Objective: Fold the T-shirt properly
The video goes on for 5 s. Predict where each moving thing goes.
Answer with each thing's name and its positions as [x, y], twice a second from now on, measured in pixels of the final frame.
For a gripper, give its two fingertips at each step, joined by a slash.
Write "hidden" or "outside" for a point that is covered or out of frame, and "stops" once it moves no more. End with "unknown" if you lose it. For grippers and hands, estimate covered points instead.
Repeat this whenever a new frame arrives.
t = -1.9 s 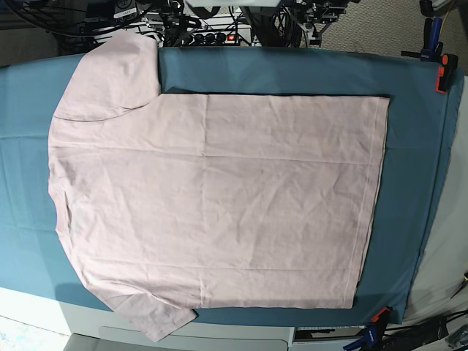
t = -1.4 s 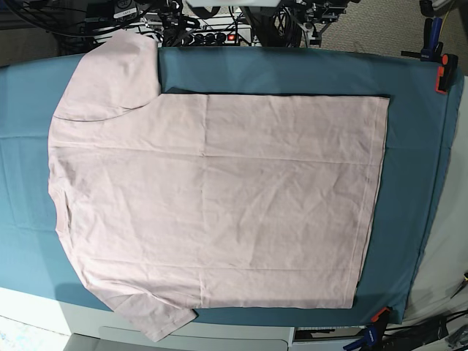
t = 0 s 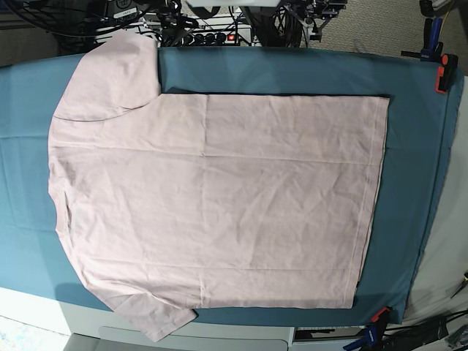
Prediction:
robot's left gripper: [305, 12]/[304, 12] outside outside outside [331, 9]/[331, 8] [343, 24]/[333, 15] [344, 29]/[334, 20] [347, 35]/[337, 25] [372, 72]/[361, 64] [394, 109]/[384, 105] [424, 113]/[415, 113]
robot's right gripper: [179, 24]/[179, 24] [150, 13]/[150, 13] outside [66, 50]/[66, 50] [50, 59]/[47, 55] [65, 74]/[55, 66] [85, 74]/[77, 69] [91, 78]/[85, 73] [91, 70]/[90, 70] stops

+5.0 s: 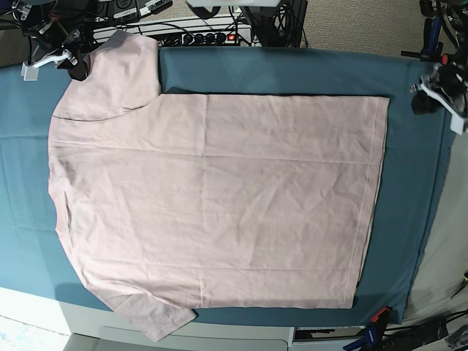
pale pink T-shirt: [206, 192] [206, 192] [206, 192] [207, 192] [207, 191] [206, 176] [205, 157] [205, 143] [203, 136] [203, 139] [203, 154]
robot's left gripper: [424, 113]/[415, 113] [404, 103]/[396, 102] [386, 105]/[378, 105] [381, 105]/[380, 105] [380, 101]/[379, 101] [384, 77]/[383, 77] [383, 50]/[381, 49] [381, 29]/[380, 29] [378, 14]/[377, 13] [377, 44]/[375, 43] [380, 95]/[379, 94]
robot's right gripper: [91, 70]/[90, 70] [91, 70]/[90, 70] [91, 70]/[91, 70] [91, 70]/[91, 70] [94, 63]/[94, 63] [61, 55]/[61, 55] [64, 28]/[63, 28] [67, 8]/[67, 8] outside [52, 27]/[52, 27] [62, 100]/[62, 100]

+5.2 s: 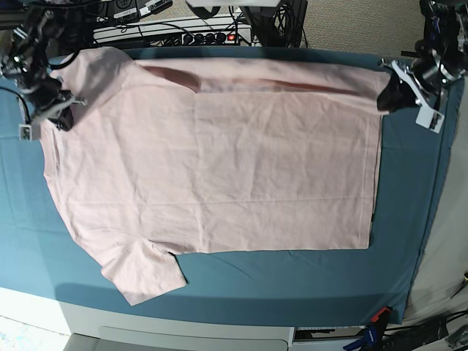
pale pink T-shirt: [203, 159] [203, 168] stops
robot's left gripper: [384, 111]/[382, 111] [389, 132]/[387, 132] [391, 135]/[389, 134] [417, 145]/[392, 140] [426, 130]/[402, 120] [434, 132]/[410, 122] stops
robot's right gripper: [73, 119]/[73, 119] [56, 128]/[55, 127] [56, 133]/[56, 133] [62, 143]/[45, 136] [47, 109]/[32, 99] [68, 62]/[59, 51] [76, 82]/[68, 71] [86, 84]/[76, 75] [101, 91]/[90, 82] [107, 82]/[96, 75] [98, 88]/[97, 88]

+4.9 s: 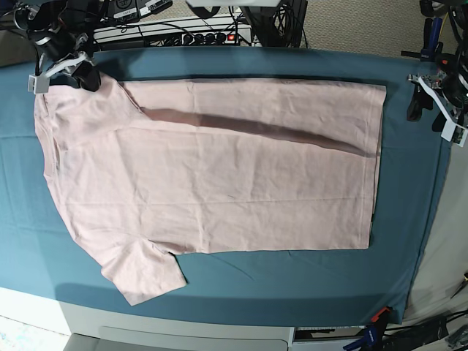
robot's left gripper: [433, 131]/[411, 121] [433, 131]/[411, 121] [433, 131]/[411, 121] [433, 131]/[411, 121] [431, 117]/[409, 109] [417, 95]/[401, 92] [409, 102]/[393, 98] [395, 102]/[378, 98] [394, 101]/[378, 96] [388, 102]/[373, 99] [372, 94]/[371, 94]
robot's right gripper: [101, 82]/[99, 81] [89, 110]/[88, 110] [118, 158]/[116, 158] [75, 174]/[48, 171] [42, 106]/[26, 94] [41, 101]/[35, 90] [41, 99]/[34, 87] [64, 112]/[55, 102] [63, 103]/[62, 102] stops

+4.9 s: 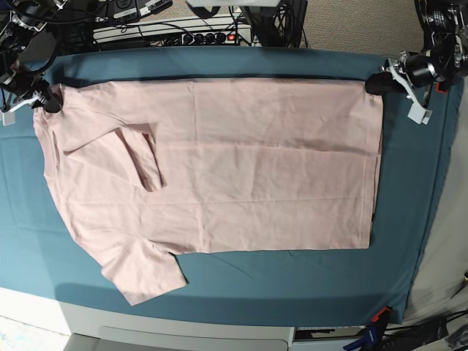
pale pink T-shirt: [203, 170] [202, 160] [201, 151] [201, 148] [201, 148] [201, 148] [201, 148] [201, 148] [202, 148] [204, 150] [205, 151]
robot's left gripper: [372, 94]/[371, 94] [373, 75]/[371, 74] [374, 66]/[373, 66] [377, 63]/[363, 55] outside/[450, 139] [431, 213]/[417, 212] [387, 221]/[375, 225] [372, 218]/[359, 222] [355, 220]/[354, 221] [357, 232]/[356, 232] [356, 232]/[356, 232]
robot's right gripper: [64, 103]/[63, 102] [66, 95]/[65, 95] [57, 77]/[56, 77] [55, 81]/[48, 75] outside [55, 222]/[40, 220] [70, 226]/[56, 221] [71, 226]/[57, 221] [59, 232]/[44, 227] [70, 205]/[56, 199] [81, 213]/[68, 207]

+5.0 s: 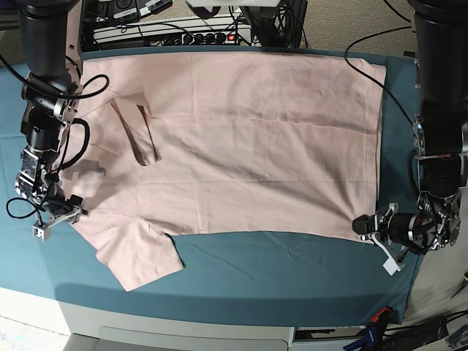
pale pink T-shirt: [205, 151] [205, 151] [205, 151] [207, 150] [209, 146] [206, 135] [204, 124] [202, 115] stops
robot's left gripper: [356, 232]/[356, 232] [357, 232]/[356, 232] [357, 232]/[356, 232] [374, 231]/[373, 231] [371, 217]/[371, 217] [369, 200]/[369, 200] [376, 174]/[376, 174] [374, 154]/[374, 154] [378, 156]/[378, 156] [377, 159]/[377, 159] [372, 139]/[372, 139]
robot's right gripper: [81, 213]/[68, 207] [78, 207]/[65, 200] [79, 206]/[78, 205] [71, 190]/[70, 190] [69, 188]/[67, 188] [59, 180]/[57, 180] [47, 161]/[46, 160] [53, 129]/[51, 129] [53, 126]/[52, 126] stops

